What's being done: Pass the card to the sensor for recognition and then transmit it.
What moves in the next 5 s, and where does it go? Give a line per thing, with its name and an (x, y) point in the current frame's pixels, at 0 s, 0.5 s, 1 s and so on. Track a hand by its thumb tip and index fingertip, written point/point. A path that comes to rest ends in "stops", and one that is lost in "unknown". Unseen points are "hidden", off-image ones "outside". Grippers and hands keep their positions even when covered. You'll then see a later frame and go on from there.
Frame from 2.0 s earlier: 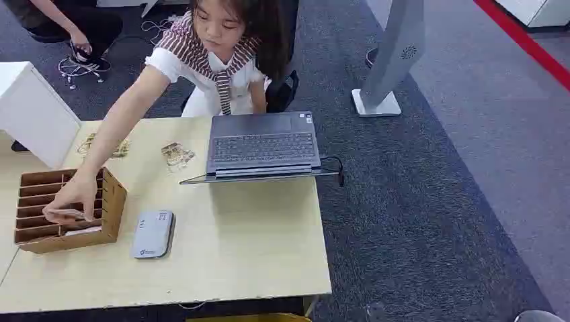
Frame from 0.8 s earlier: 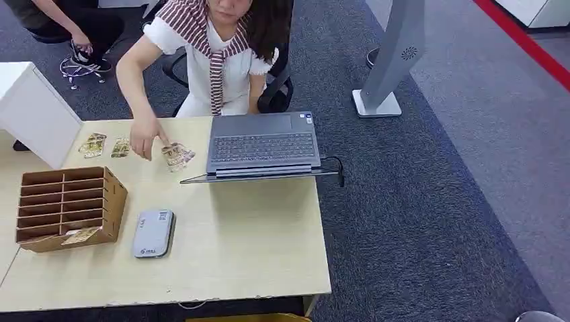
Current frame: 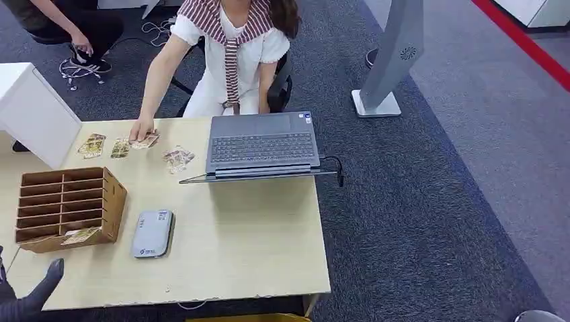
brown patterned card: (144, 140) (114, 129) (99, 142) (76, 151) (82, 157) (88, 163) (97, 176) (108, 195) (119, 211) (129, 219) (139, 224)
human hand on the left: (151, 133)/(140, 141) (118, 122)/(110, 125) (100, 131)/(95, 133) (89, 132)/(89, 135) (146, 121)/(145, 125) (203, 110)/(200, 116) (225, 105)/(223, 112) (225, 105)/(225, 111) (228, 102)/(228, 109) (236, 93)/(233, 101) (232, 93)/(229, 101)
robot hand: (59, 262)/(1, 247) (80, 208)/(4, 166) (81, 173)/(15, 120) (73, 163)/(22, 99) (80, 166)/(49, 125) (88, 168)/(77, 151) (97, 180)/(95, 171) (108, 198)/(105, 189) (118, 214)/(116, 204) (127, 221)/(126, 212) (136, 228)/(136, 217)

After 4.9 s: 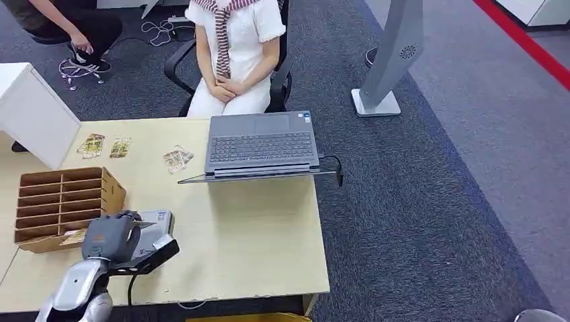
brown patterned card: (139, 224) (139, 225) (139, 227) (117, 198) (88, 139) (65, 101) (66, 108) (105, 121) (115, 141) (126, 145) (138, 145)
human hand on the left: (232, 93)/(230, 101) (231, 93)/(228, 101) (229, 93)/(227, 101) (227, 96)/(223, 104) (229, 101)/(225, 109) (228, 104)/(223, 112) (226, 104)/(221, 112) stops
human hand on the right: (218, 78)/(215, 84) (218, 79)/(214, 85) (217, 80)/(214, 86) (205, 76)/(199, 83) (167, 86)/(164, 108) (85, 83)/(83, 113) (74, 104)/(70, 115) (100, 119)/(95, 123) (120, 134)/(120, 140) (153, 123)/(154, 130) (190, 105)/(189, 113)
robot hand: (136, 228)/(136, 217) (136, 229)/(136, 218) (135, 230)/(136, 219) (126, 201)/(126, 191) (85, 146)/(85, 136) (61, 108)/(57, 96) (64, 113)/(59, 102) (79, 151)/(43, 106) (98, 231)/(63, 183) (101, 249)/(72, 201) (100, 249)/(75, 199)

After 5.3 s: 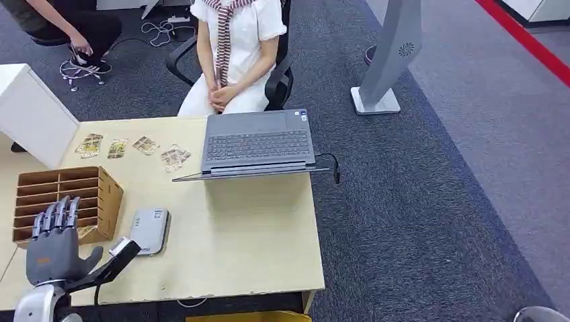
yellow patterned card: (77, 234) (77, 234) (77, 234) (77, 234) (77, 234) (77, 234) (77, 234) (77, 229) (75, 221) (65, 185) (63, 127)
human hand on the right: (213, 93)/(211, 102) (213, 92)/(211, 101) (213, 91)/(210, 100) (213, 91)/(210, 99) (213, 91)/(210, 99) (213, 91)/(210, 99) (213, 91)/(210, 99) (213, 91)/(210, 99) (213, 91)/(211, 101) (208, 78)/(204, 89) (131, 75)/(134, 109)
robot hand: (99, 249)/(77, 198) (90, 252)/(65, 202) (81, 255)/(54, 206) (76, 254)/(48, 206) (77, 249)/(49, 200) (79, 251)/(53, 203) (71, 244)/(71, 223) (67, 235)/(65, 225) (63, 228)/(61, 217) (56, 192)/(54, 181) (51, 131)/(48, 119)

